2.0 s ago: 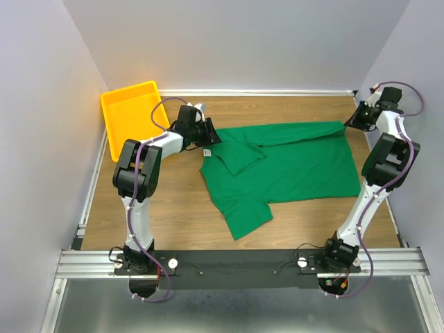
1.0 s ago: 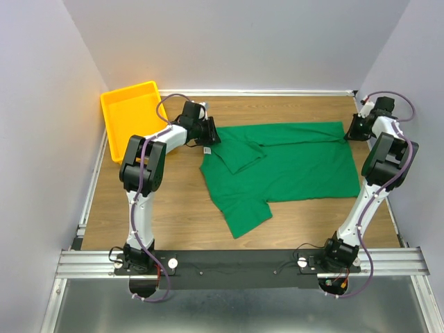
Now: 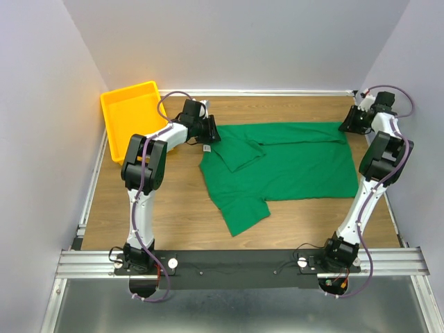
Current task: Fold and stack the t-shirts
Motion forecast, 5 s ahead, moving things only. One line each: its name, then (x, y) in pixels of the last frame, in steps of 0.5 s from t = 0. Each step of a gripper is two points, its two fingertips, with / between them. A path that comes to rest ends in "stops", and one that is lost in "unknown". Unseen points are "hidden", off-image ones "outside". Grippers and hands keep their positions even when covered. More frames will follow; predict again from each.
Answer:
robot's left gripper: (212, 140)/(219, 139) (212, 140)/(219, 139) (212, 140)/(219, 139) (212, 139)/(220, 138) (204, 104)/(217, 104) (160, 121)/(181, 122) (158, 141)/(177, 143) (161, 149)/(179, 151) (170, 145)/(187, 162) (233, 183)/(234, 198) (235, 183)/(234, 194)
robot's right gripper: (339, 129)/(343, 130) (339, 127)/(340, 127) (343, 120)/(343, 120) (341, 122)/(345, 123) (342, 123)/(359, 126) (295, 169)/(301, 151) (245, 227)/(237, 212) (244, 229)/(239, 218) (240, 218)/(240, 218) (243, 191)/(243, 191) (241, 190)/(241, 190)

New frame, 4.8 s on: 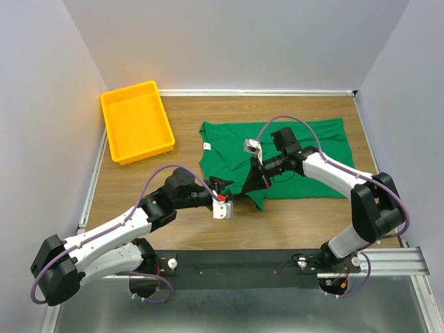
robot's left gripper: (235, 183)/(235, 195) (235, 182)/(234, 194) (235, 183)/(233, 195) (235, 183)/(234, 188) (236, 186)/(236, 186) (236, 187)/(236, 187) (233, 186)/(233, 186) (232, 189)/(232, 189) (233, 189)/(233, 189) (230, 186)/(230, 186) (227, 180)/(227, 180)
robot's right gripper: (242, 190)/(242, 190) (242, 190)/(242, 190) (242, 190)/(242, 190) (242, 190)/(242, 190) (242, 191)/(242, 189) (313, 174)/(323, 158) (361, 205)/(365, 193) (358, 206)/(360, 197) (358, 200)/(358, 200) (357, 195)/(357, 195) (359, 186)/(359, 186)

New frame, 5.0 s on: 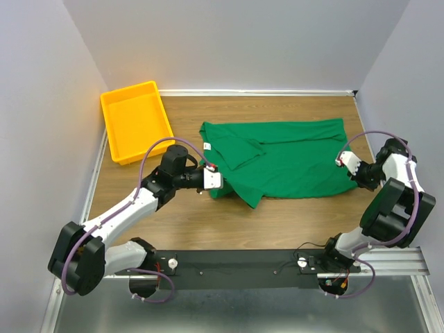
green t-shirt: (278, 160) (278, 160) (278, 162) (278, 162) (278, 162) (278, 160) (278, 157) (279, 154) (279, 152) stops
robot's left gripper: (227, 180)/(227, 180) (226, 177)/(226, 177) (226, 178)/(226, 178) (226, 178)/(226, 178) (226, 178)/(226, 178) (226, 178)/(226, 178) (227, 168)/(227, 168) (231, 151)/(231, 151) (232, 141)/(232, 141) (229, 137)/(229, 137) (228, 133)/(228, 133)
robot's right gripper: (359, 187)/(359, 187) (358, 183)/(358, 183) (352, 201)/(354, 196) (352, 202)/(356, 193) (350, 204)/(352, 199) (353, 199)/(353, 199) (354, 180)/(354, 180) (353, 176)/(353, 176) (353, 172)/(353, 172) (350, 166)/(350, 166) (348, 161)/(348, 161)

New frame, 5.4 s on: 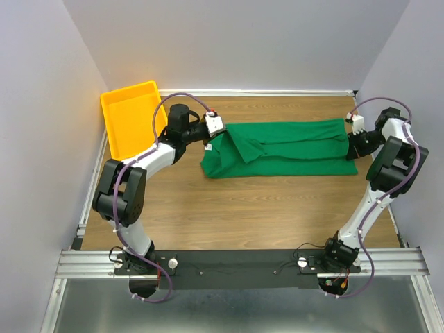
robot's left gripper: (227, 129)/(227, 129) (226, 128)/(226, 128) (226, 128)/(226, 128) (227, 124)/(227, 124) (233, 119)/(233, 119) (241, 118)/(241, 118) (244, 116)/(244, 116) (244, 115)/(244, 115) (226, 84)/(240, 92) (160, 97)/(180, 98) (165, 125)/(183, 125)
robot's right gripper: (346, 159)/(346, 159) (345, 156)/(345, 156) (345, 146)/(350, 146) (314, 144)/(319, 142) (290, 149)/(295, 146) (291, 146)/(296, 142) (291, 148)/(296, 145) (291, 149)/(296, 145) (270, 150)/(274, 144) (245, 150)/(251, 143) (249, 146)/(249, 146)

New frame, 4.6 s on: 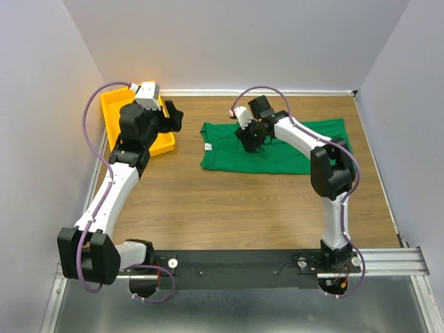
green t-shirt: (279, 147) (279, 147) (280, 146) (280, 146) (280, 146) (277, 145) (268, 141) (264, 141) (264, 141) (264, 141) (262, 153)
robot's left gripper: (163, 110)/(181, 111) (165, 125)/(183, 126) (173, 136)/(188, 135) (205, 165)/(215, 160) (208, 164)/(216, 156) (205, 150)/(205, 150) (195, 117)/(195, 117) (171, 98)/(180, 96) (135, 115)/(152, 107) (141, 129)/(156, 122) (144, 130)/(159, 124)
robot's right gripper: (245, 150)/(252, 143) (250, 144)/(250, 144) (268, 136)/(281, 130) (263, 140)/(278, 129) (263, 150)/(276, 139) (268, 145)/(282, 133) (269, 145)/(282, 133) (263, 161)/(272, 146) (267, 173)/(272, 160) (270, 169)/(271, 168) (253, 198)/(254, 194)

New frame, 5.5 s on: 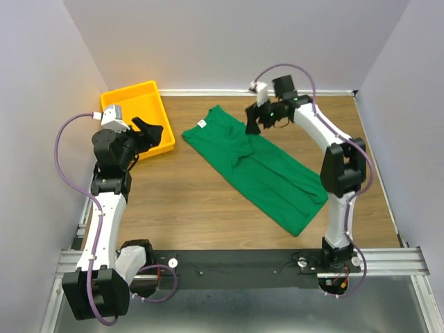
green t-shirt: (259, 170) (259, 170) (259, 170) (271, 171) (286, 172) (287, 172) (287, 172) (249, 153) (246, 151) stops
robot's left gripper: (146, 131)/(161, 126) (156, 143)/(169, 138) (159, 144)/(170, 138) (176, 150)/(187, 144) (226, 135)/(237, 131) (230, 128)/(239, 125) (238, 130)/(238, 130) (201, 120)/(201, 120) (183, 82)/(204, 88) (254, 181)/(259, 194) (259, 202)/(264, 216)
robot's right gripper: (245, 135)/(257, 125) (244, 125)/(254, 127) (244, 132)/(246, 132) (264, 127)/(264, 127) (294, 131)/(307, 136) (305, 132)/(321, 134) (305, 136)/(321, 138) (303, 138)/(319, 139) (298, 176)/(300, 154) (304, 189)/(297, 172) (303, 191)/(296, 175)

